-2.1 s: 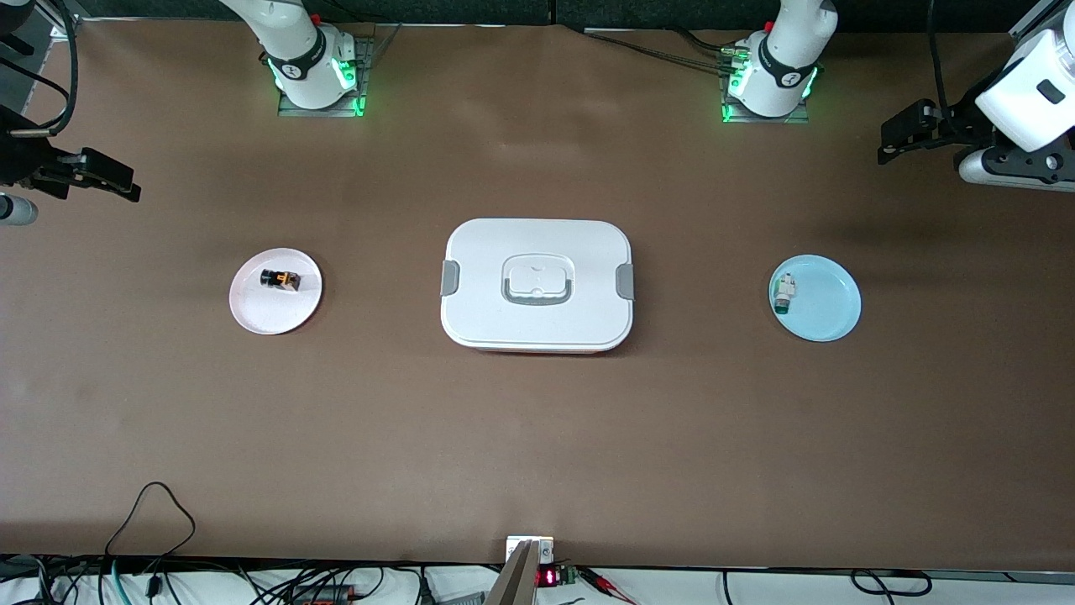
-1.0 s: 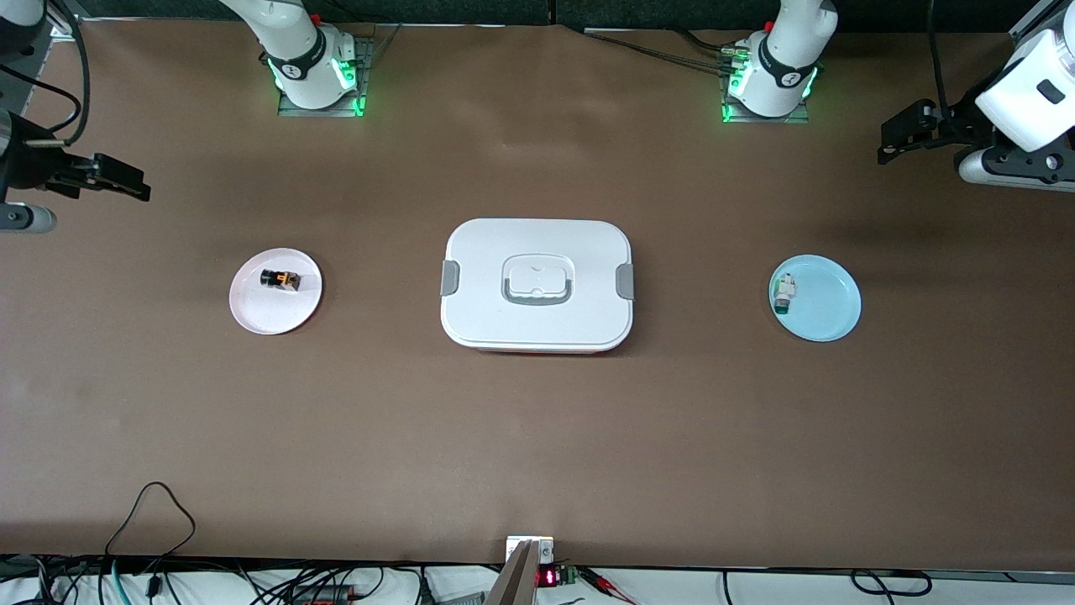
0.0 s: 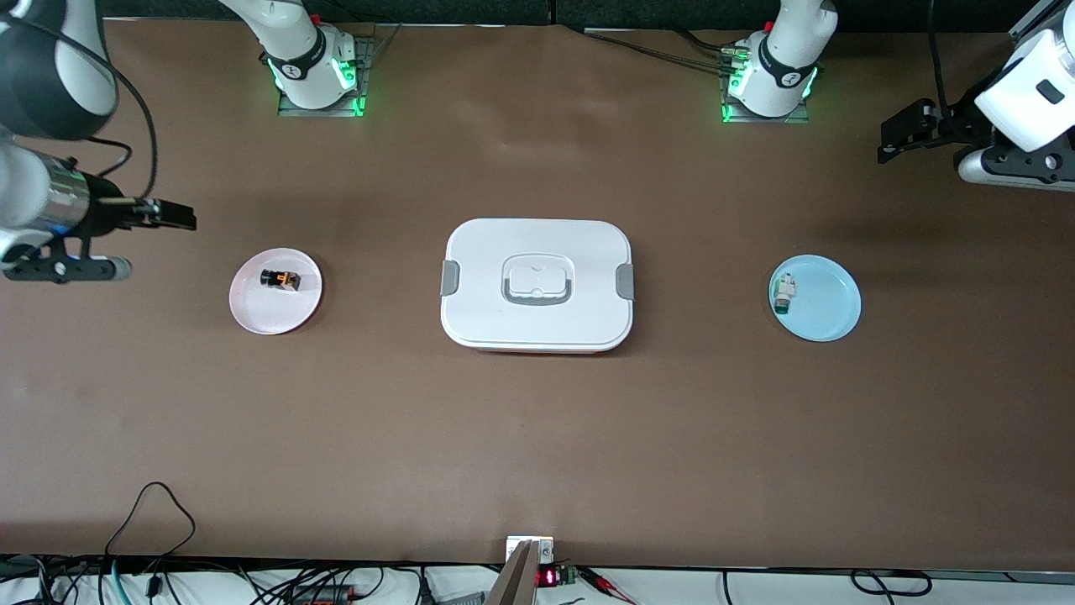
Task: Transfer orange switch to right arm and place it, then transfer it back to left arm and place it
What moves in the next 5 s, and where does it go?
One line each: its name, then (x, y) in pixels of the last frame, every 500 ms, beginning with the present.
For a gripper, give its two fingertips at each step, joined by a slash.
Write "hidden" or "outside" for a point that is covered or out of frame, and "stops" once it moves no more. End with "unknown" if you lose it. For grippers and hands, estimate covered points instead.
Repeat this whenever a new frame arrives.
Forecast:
robot's right gripper: (131, 223)/(191, 224) (167, 257)/(223, 257) (209, 271)/(258, 270) (235, 276)/(281, 274) (238, 281)/(283, 278) (249, 289)/(293, 287) (254, 289)/(298, 288) stops

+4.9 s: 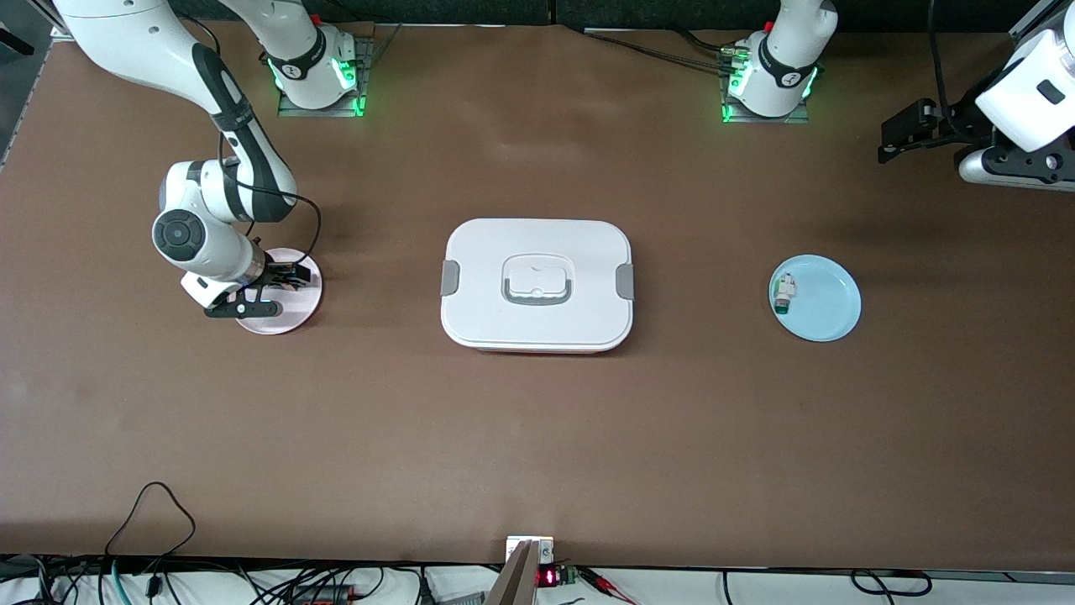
orange and black switch: (280, 279) (280, 279) (280, 278) (280, 275) (283, 272) (273, 260) (307, 227) (369, 192) (433, 186) (473, 201) (525, 197)
robot's left gripper: (881, 157)/(951, 163) (881, 157)/(951, 163) (881, 157)/(951, 163) (881, 157)/(951, 163) (881, 157)/(951, 163) (881, 157)/(950, 163) (880, 153)/(949, 159) (853, 154)/(917, 161) (840, 133)/(873, 146) (808, 151)/(812, 160) (727, 176)/(731, 173)
robot's right gripper: (256, 282)/(299, 282) (256, 282)/(299, 281) (257, 282)/(299, 281) (259, 283)/(291, 282) (261, 281)/(296, 276) (250, 269)/(289, 259) (267, 251)/(308, 227) (355, 226)/(387, 183) (439, 215)/(455, 162) (481, 231)/(483, 176) (526, 238)/(523, 182)

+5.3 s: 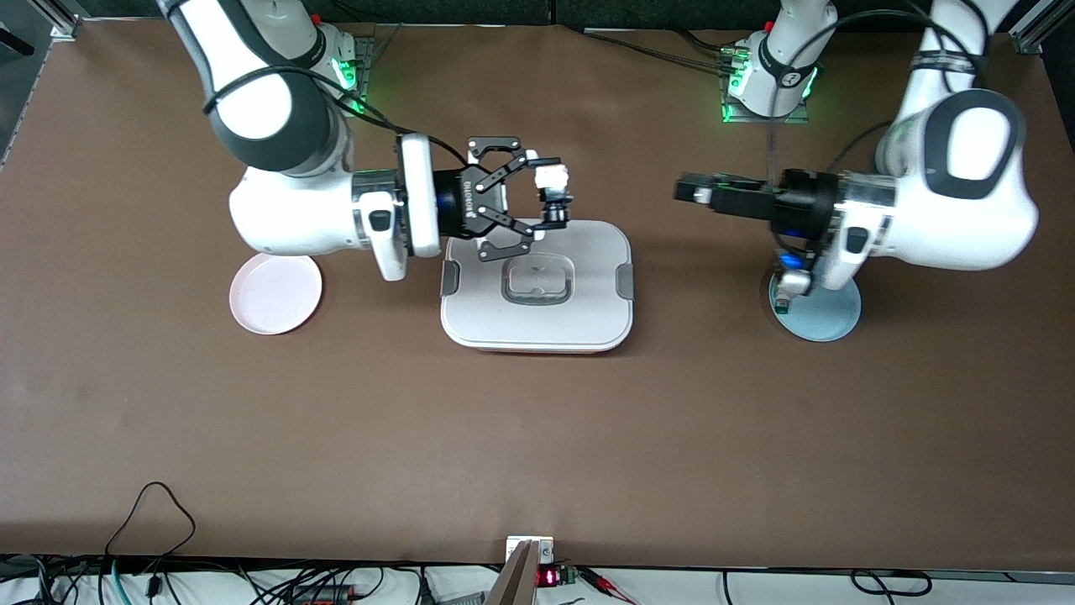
orange and black switch: (553, 193) (569, 198) (573, 205) (573, 208) (575, 210) (576, 210) (577, 210) (578, 210) (578, 210) (578, 210) (613, 211)
robot's left gripper: (673, 188)/(678, 180) (598, 196)/(606, 179) (577, 202)/(586, 186) (550, 202)/(561, 190) (553, 197)/(563, 189) (581, 195)/(589, 190) stops
robot's right gripper: (566, 221)/(561, 165) (584, 229)/(583, 174) (584, 232)/(584, 177) (583, 235)/(583, 180) (588, 236)/(589, 181) (589, 236)/(591, 181) (589, 236)/(591, 181) (588, 236)/(590, 182) (588, 236)/(590, 182) (582, 243)/(585, 171) (577, 245)/(580, 172)

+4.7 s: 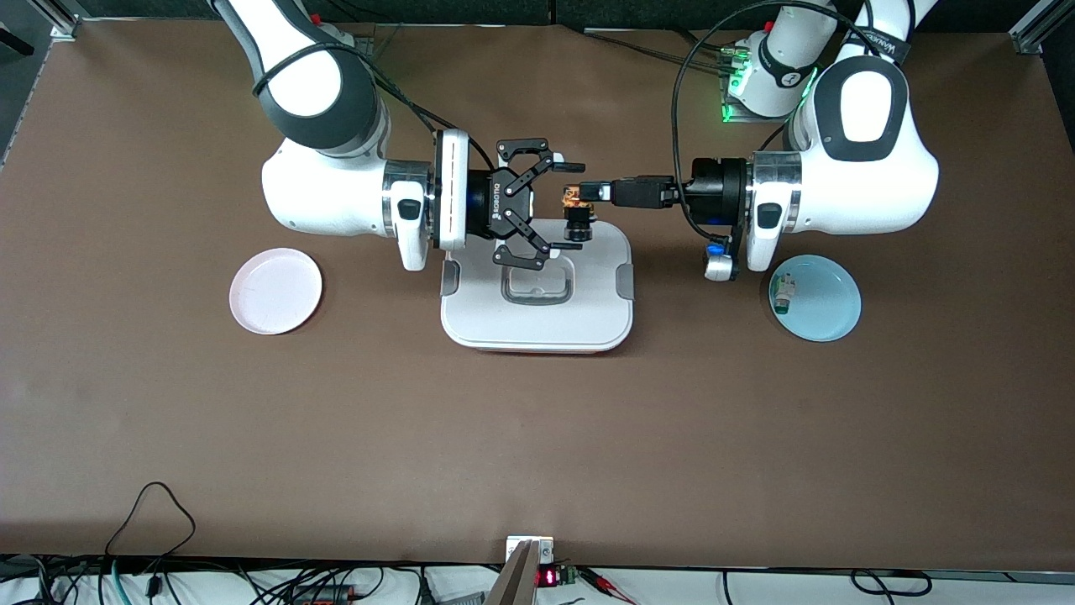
orange and black switch: (578, 210) (641, 212) (704, 213) (767, 215) (808, 253) (833, 288) (842, 292) (830, 294) stops
robot's left gripper: (579, 192)/(584, 190) (592, 175)/(601, 179) (669, 167)/(677, 181) (781, 195)/(784, 212) (832, 242)/(833, 260) (851, 282)/(851, 299) (859, 284)/(860, 299) (842, 286)/(843, 300) stops
robot's right gripper: (582, 242)/(584, 170) (543, 265)/(551, 193) (421, 310)/(434, 242) (370, 301)/(390, 243) (326, 273)/(358, 238) (251, 239)/(295, 222) (157, 216)/(221, 210) (68, 214)/(134, 219) (71, 231)/(136, 238) (68, 204)/(133, 210) (61, 201)/(127, 207)

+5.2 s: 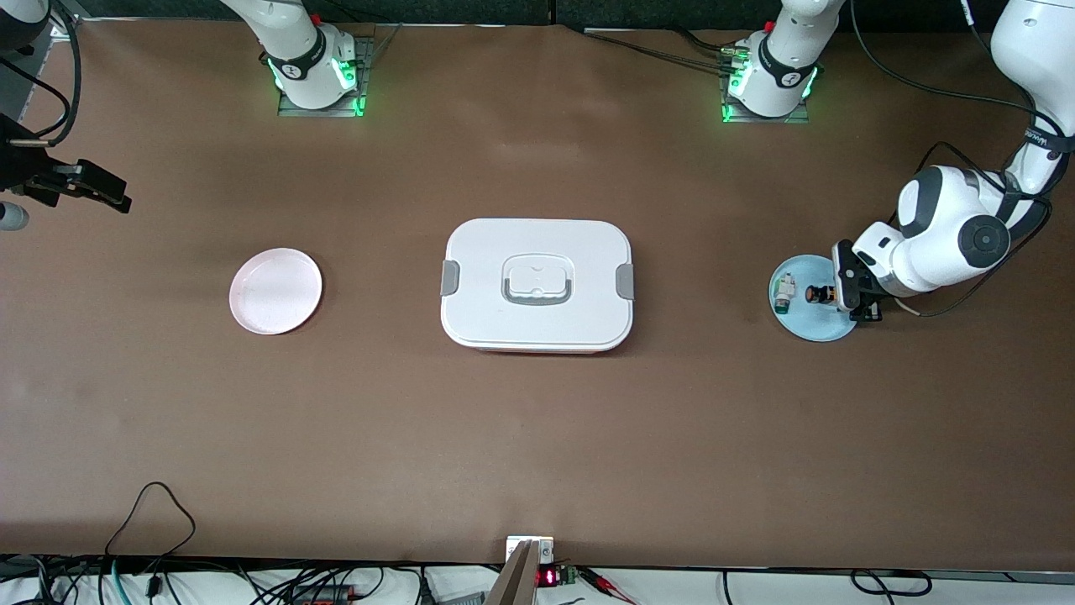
robot's left gripper: (837, 280)/(841, 309) (853, 271)/(861, 315) (848, 244)/(876, 286) (900, 230)/(956, 259) (916, 201)/(984, 222) (894, 183)/(962, 196) (888, 184)/(958, 199) (902, 162)/(974, 182) (889, 157)/(962, 173) stops
robot's right gripper: (59, 201)/(125, 207) (64, 202)/(130, 208) (60, 204)/(129, 207) (69, 191)/(137, 193) (77, 192)/(144, 194) (77, 190)/(143, 192) (76, 185)/(143, 186) stops

